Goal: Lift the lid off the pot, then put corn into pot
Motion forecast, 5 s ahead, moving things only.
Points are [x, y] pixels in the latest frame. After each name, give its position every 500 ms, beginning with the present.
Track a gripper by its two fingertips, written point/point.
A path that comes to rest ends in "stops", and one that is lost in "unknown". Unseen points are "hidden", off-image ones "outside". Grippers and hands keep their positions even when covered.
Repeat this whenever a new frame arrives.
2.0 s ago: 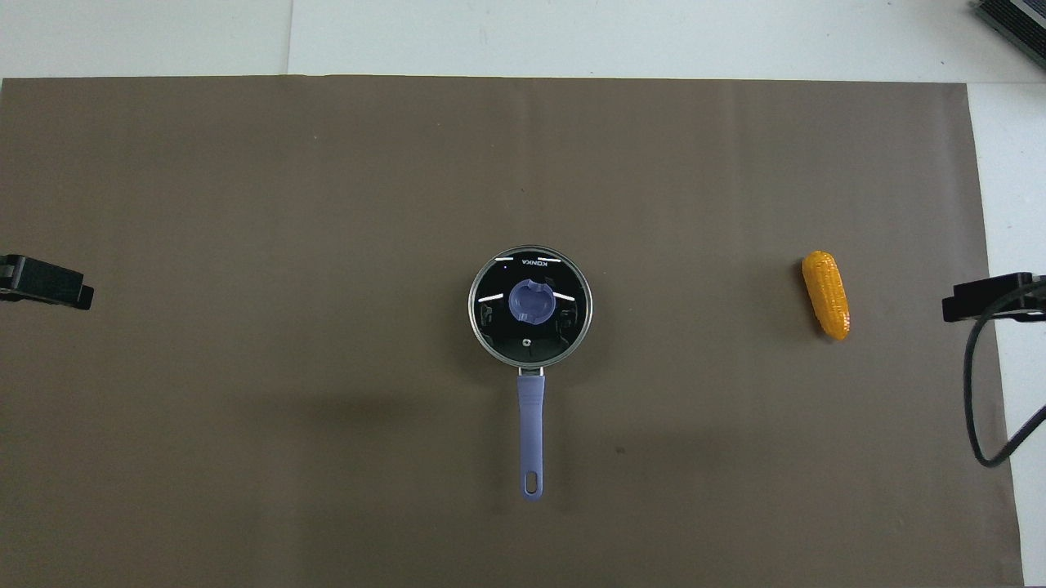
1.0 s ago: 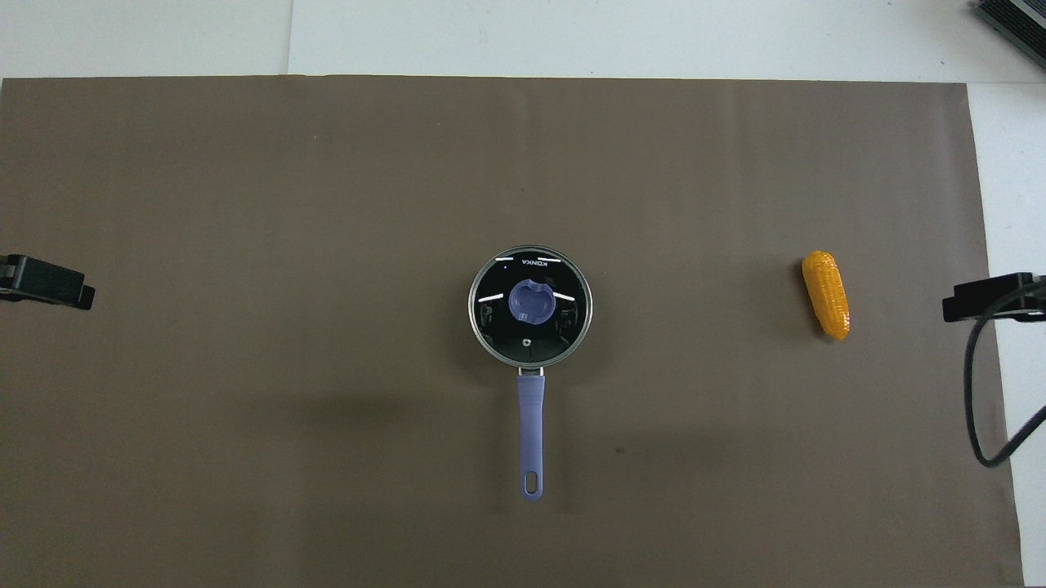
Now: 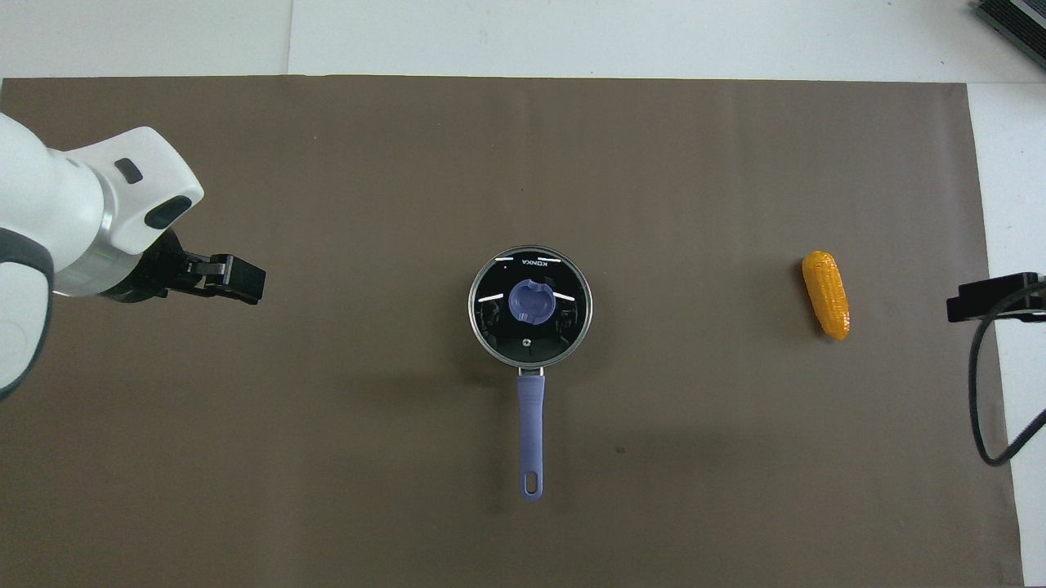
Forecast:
yellow corn cob: [825, 294] [825, 294] [825, 294] [825, 294] [825, 294] [825, 294] [825, 294] [825, 294] [825, 294] [831, 291] [842, 277]
robot's left gripper: [248, 291]/[164, 285] [341, 286]/[262, 287] [422, 293]/[349, 296] [494, 304]/[424, 309] [533, 310]/[466, 311] [560, 302]/[495, 304] [558, 303]/[495, 304] [556, 305]/[492, 306] [558, 298]/[497, 300] [555, 300]/[503, 301] [549, 302]/[512, 304]
robot's right gripper: outside/[957, 310] outside/[957, 310] outside/[956, 311] outside/[965, 313] [1040, 295]/[946, 292] [942, 235]/[865, 244] [855, 218]/[794, 229] [846, 233]/[794, 253] [851, 259]/[801, 277] [835, 263]/[812, 271] [851, 239]/[827, 247]

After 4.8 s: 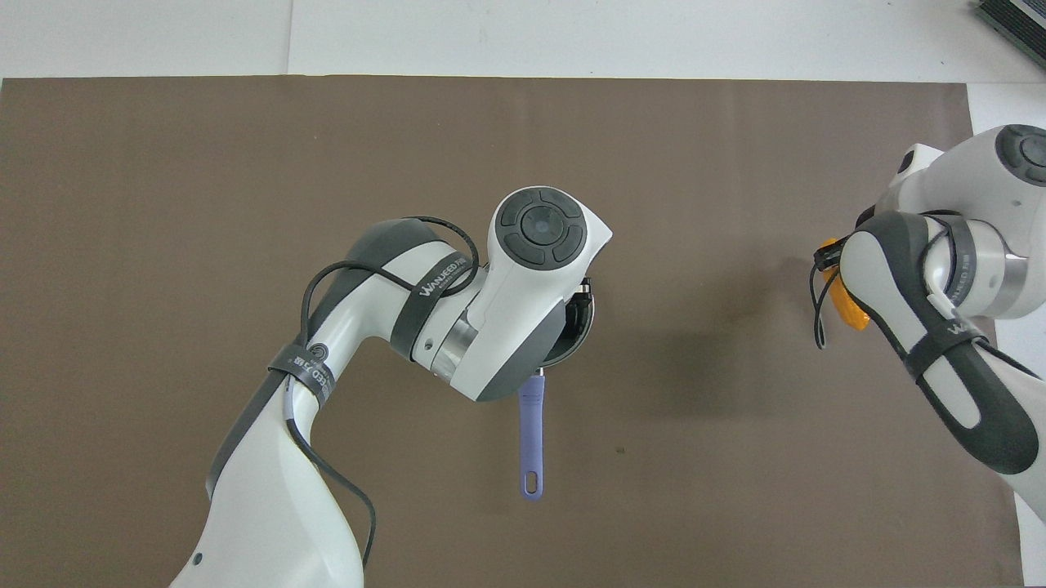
glass lid with blue knob: [529, 305] [528, 301] [506, 285] [424, 248] [322, 229] [246, 259] [192, 302] [186, 331] [182, 341] stops
yellow corn cob: [845, 284] [835, 262] [823, 254] [727, 266] [613, 290] [558, 301] [531, 305] stops
robot's left gripper: [551, 301]/[509, 303] [549, 300]/[512, 302] [520, 276]/[489, 280] [442, 239]/[411, 247] [329, 219]/[299, 227] [241, 251]/[212, 256] [201, 298]/[172, 301] [193, 330]/[165, 333] [192, 331]/[143, 337] [191, 304]/[128, 310] [212, 275]/[145, 276]
robot's right gripper: [846, 252]/[823, 260] [837, 223]/[811, 229] [836, 213]/[808, 218] [732, 231]/[702, 234] [625, 262]/[594, 261] [575, 259]/[546, 257] [548, 270]/[522, 269] [546, 275]/[520, 274] [541, 282]/[515, 282] [550, 284]/[511, 284] [593, 256]/[530, 252]

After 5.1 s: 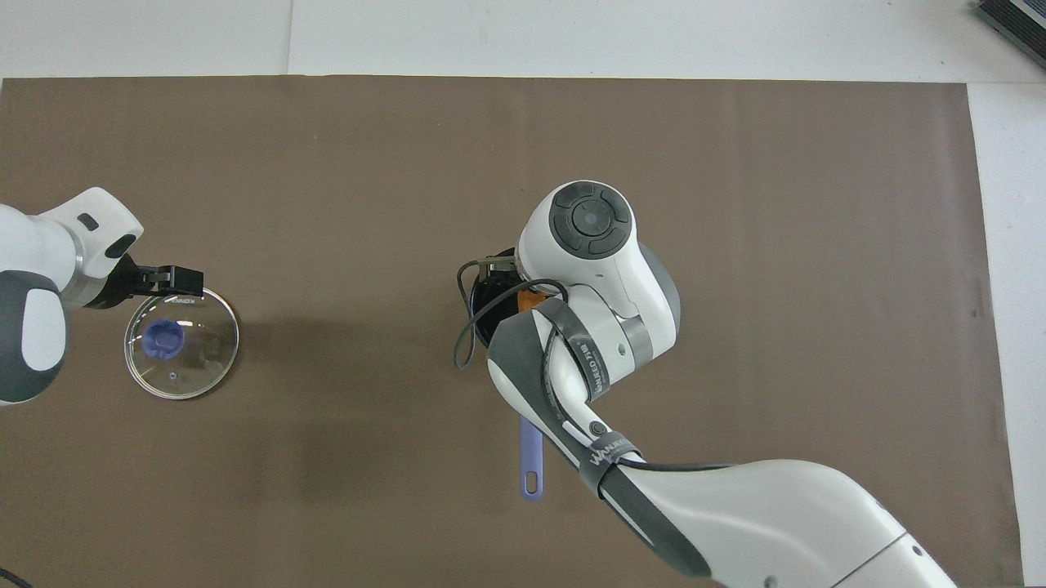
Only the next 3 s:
robot's left gripper: [217, 273]/[149, 274] [177, 266]/[101, 264] [125, 273]/[41, 270] [96, 287]/[7, 284] [85, 293]/outside [71, 288]/outside [70, 287]/outside
robot's right gripper: [616, 247]/[551, 241] [757, 232]/[679, 228] [896, 274]/[809, 277] [978, 276]/[888, 270] [983, 278]/[893, 272] [1023, 297]/[926, 289] [1044, 297]/[948, 287]

